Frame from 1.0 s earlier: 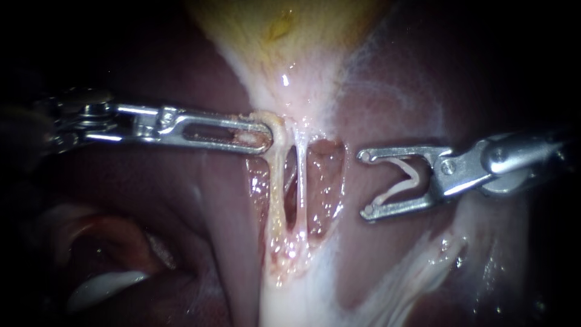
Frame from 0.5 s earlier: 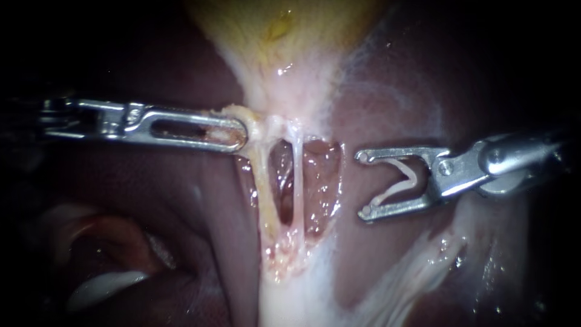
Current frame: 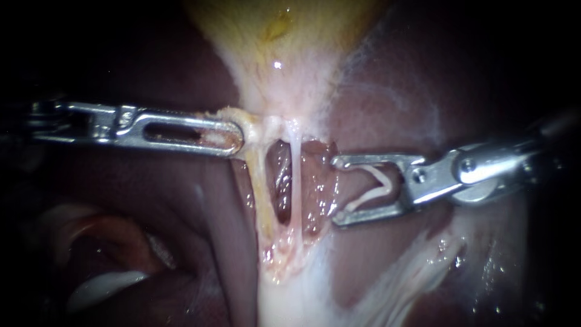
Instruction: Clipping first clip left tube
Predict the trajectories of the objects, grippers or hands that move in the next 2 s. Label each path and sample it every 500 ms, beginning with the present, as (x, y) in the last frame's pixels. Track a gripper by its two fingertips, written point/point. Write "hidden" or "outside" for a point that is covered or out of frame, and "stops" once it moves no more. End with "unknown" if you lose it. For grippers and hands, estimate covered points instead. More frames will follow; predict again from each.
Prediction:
white surgical clip: (366, 188) (324, 204) (294, 221) (271, 237) (258, 241)
right gripper: (334, 163)/(335, 221) (294, 181)/(293, 236) (264, 200)/(264, 252) (241, 219)/(243, 268) (226, 225)/(229, 272)

